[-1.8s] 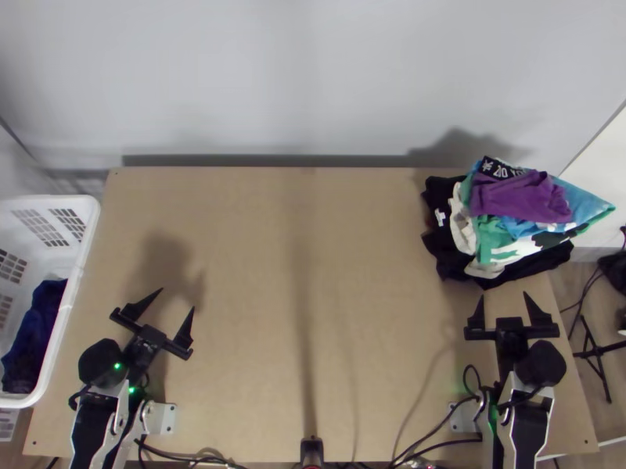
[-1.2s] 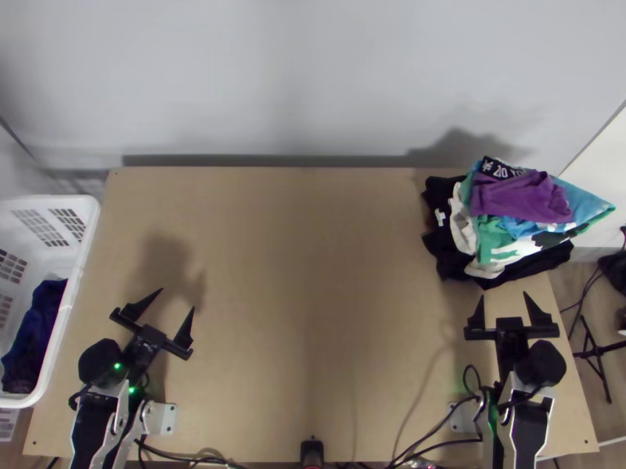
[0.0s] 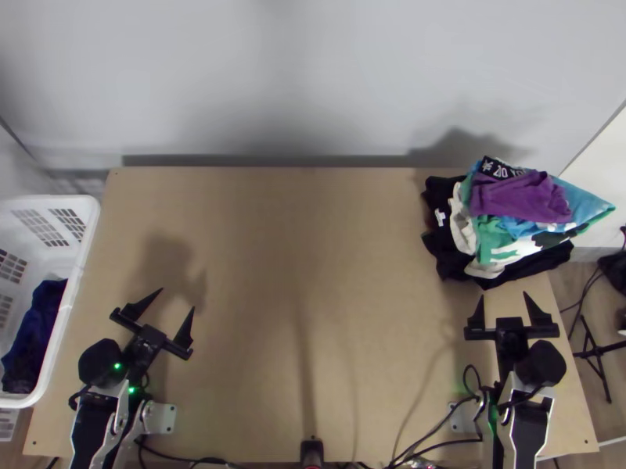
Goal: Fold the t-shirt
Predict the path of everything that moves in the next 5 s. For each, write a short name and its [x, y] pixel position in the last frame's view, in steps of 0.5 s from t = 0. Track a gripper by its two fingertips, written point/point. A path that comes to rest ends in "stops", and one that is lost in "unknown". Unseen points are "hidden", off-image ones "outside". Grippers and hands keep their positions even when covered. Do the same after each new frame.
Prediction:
robot's left gripper: [169, 292]/[200, 313] [170, 293]/[201, 314] [172, 293]/[201, 315] [175, 294]/[204, 317] [189, 299]/[215, 325] [188, 295]/[214, 321] [131, 258]/[169, 275] [56, 273]/[100, 278] outside/[38, 301] outside/[15, 314] [14, 310]/[39, 310]
robot's right gripper: [479, 296]/[522, 291] [479, 296]/[522, 291] [479, 296]/[522, 291] [456, 297]/[497, 286] [440, 301]/[478, 285] [436, 303]/[472, 284] [477, 272]/[523, 261] [526, 213]/[584, 210] [549, 189]/[614, 188] [555, 189]/[622, 187] [560, 187]/outside

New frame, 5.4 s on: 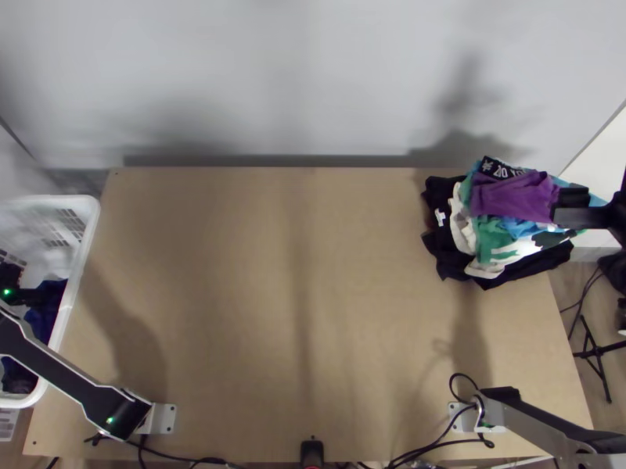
blue long-sleeved t-shirt: [35, 322] [35, 322] [35, 322] [36, 316] [36, 308] [36, 293] [56, 249] [80, 224] [110, 235] [138, 262] [165, 269]
robot's left gripper: [22, 302]/[46, 303] [27, 310]/[50, 309] [24, 318]/[46, 317] [36, 319]/[43, 319] [44, 308]/[44, 308] [24, 241]/[24, 241] [64, 168]/[64, 168] [52, 101]/[52, 101] [122, 137]/[122, 137] [244, 194]/[244, 194] [340, 233]/[340, 233]
robot's right gripper: [563, 184]/outside [567, 183]/outside [568, 183]/outside [569, 183]/outside [569, 183]/outside [562, 186]/outside [559, 197]/[624, 195] [558, 211]/[623, 208] [548, 237]/[611, 234] [547, 242]/[610, 240] [555, 251]/[619, 251]

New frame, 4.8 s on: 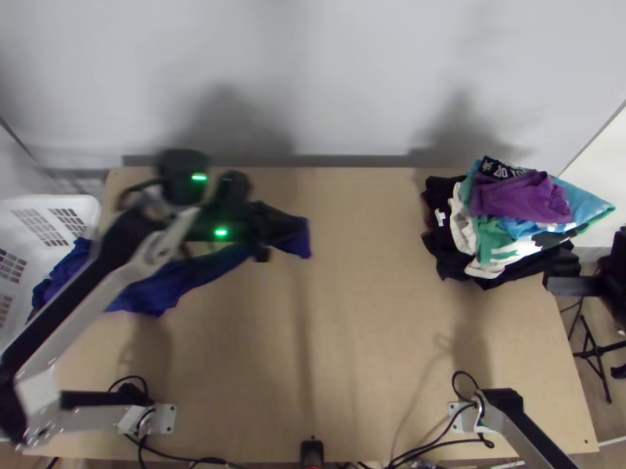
blue long-sleeved t-shirt: [152, 275] [186, 262] [203, 267] [210, 279] [213, 289] stops
robot's left gripper: [304, 226]/[304, 226] [402, 225]/[402, 225] [452, 236]/[466, 273] [426, 267]/[438, 305] [354, 305]/[361, 336] [283, 274]/[292, 303] [190, 236]/[210, 259] [118, 245]/[145, 260] [111, 259]/[138, 271] [107, 271]/[135, 284] [108, 275]/[137, 288]
robot's right gripper: [553, 248]/[617, 247] [557, 255]/[621, 255] [556, 270]/[620, 272] [553, 275]/[617, 276] [545, 280]/[607, 280] [525, 281]/[583, 275] [447, 280]/[487, 260] [334, 288]/[358, 256] [253, 288]/[273, 258] [222, 302]/[241, 273] [212, 295]/[227, 272]

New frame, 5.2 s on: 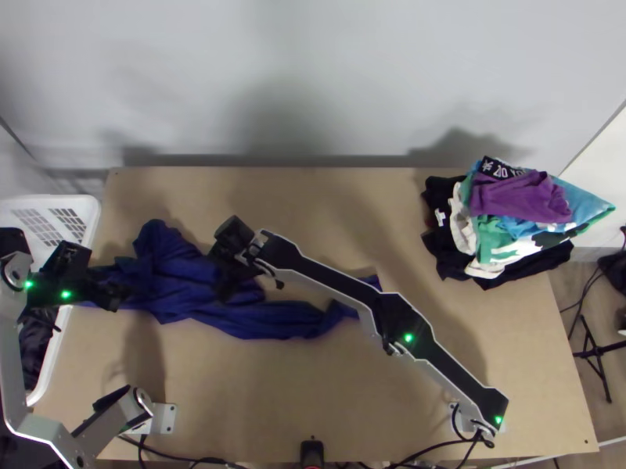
blue long-sleeved t-shirt: [213, 290] [213, 290] [213, 290] [214, 289] [241, 274] [271, 260] [278, 263] stops
robot's left gripper: [109, 278]/[138, 291] [111, 282]/[140, 295] [111, 283]/[141, 296] [114, 281]/[143, 294] [128, 272]/[156, 287] [168, 258]/[192, 277] [188, 247]/[209, 267] [170, 250]/[190, 270] [182, 261]/[199, 283] [191, 265]/[197, 273] [197, 256]/[197, 256]
robot's right gripper: [209, 290]/[220, 272] [206, 286]/[212, 275] [209, 279]/[210, 277] [216, 260]/[216, 260] [280, 218]/[280, 218] [378, 213]/[378, 213] [375, 235]/[391, 225] [373, 240]/[393, 228] stops

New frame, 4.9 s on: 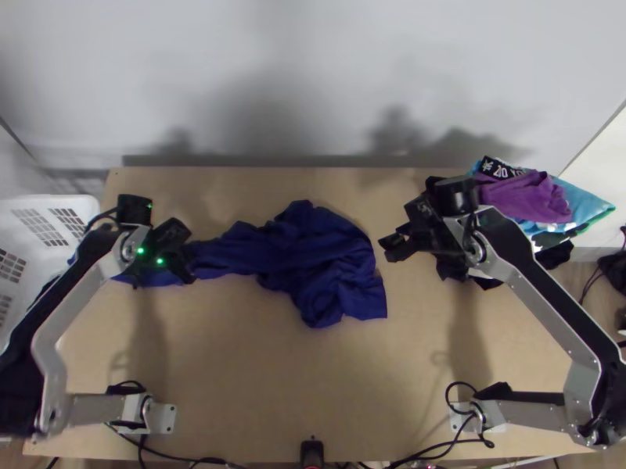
blue long-sleeved t-shirt: [276, 262] [276, 265] [276, 268] [275, 269] [270, 263] [252, 230] [259, 191] [281, 228] [304, 266] [313, 310] [300, 306]
robot's left gripper: [196, 258]/[196, 258] [202, 270]/[202, 270] [200, 285]/[200, 285] [198, 289]/[198, 289] [193, 287]/[193, 287] [131, 225]/[131, 225] [66, 185]/[66, 185] [110, 231]/[110, 231] [40, 229]/[40, 229] outside [104, 233]/[104, 233]
robot's right gripper: [376, 243]/[395, 230] [328, 239]/[348, 223] [269, 246]/[288, 227] [264, 251]/[277, 237] [272, 220]/[273, 219] [326, 122]/[326, 122] [442, 71]/[443, 71] [473, 184]/[474, 183] [608, 209]/[609, 208] outside [503, 222]/[504, 222]

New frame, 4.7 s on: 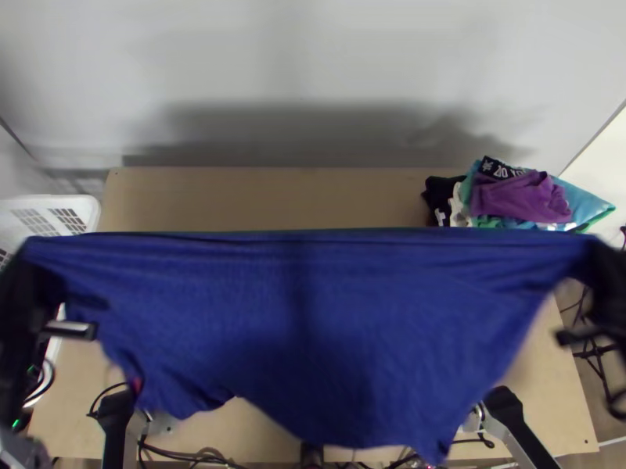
blue long-sleeved t-shirt: [313, 325] [291, 293] [295, 247] [289, 183] [290, 194] [298, 283] [293, 303] [290, 307] stops
robot's left gripper: [33, 230]/[33, 230] [141, 233]/[141, 233] [159, 164]/[159, 164] [87, 55]/[87, 55] [105, 179]/[105, 179] [174, 305]/[174, 305] [176, 321]/[195, 356] [156, 283]/[181, 318] [193, 232]/[210, 254] [215, 231]/[227, 246] [207, 235]/[219, 250]
robot's right gripper: [591, 231]/[593, 231] [485, 213]/[486, 213] [459, 157]/[460, 156] [523, 52]/[524, 52] [511, 161]/[512, 160] [449, 300]/[450, 299] [421, 345]/[445, 315] [425, 316]/[455, 288] [404, 261]/[433, 241] [383, 248]/[407, 233] [382, 253]/[403, 240]

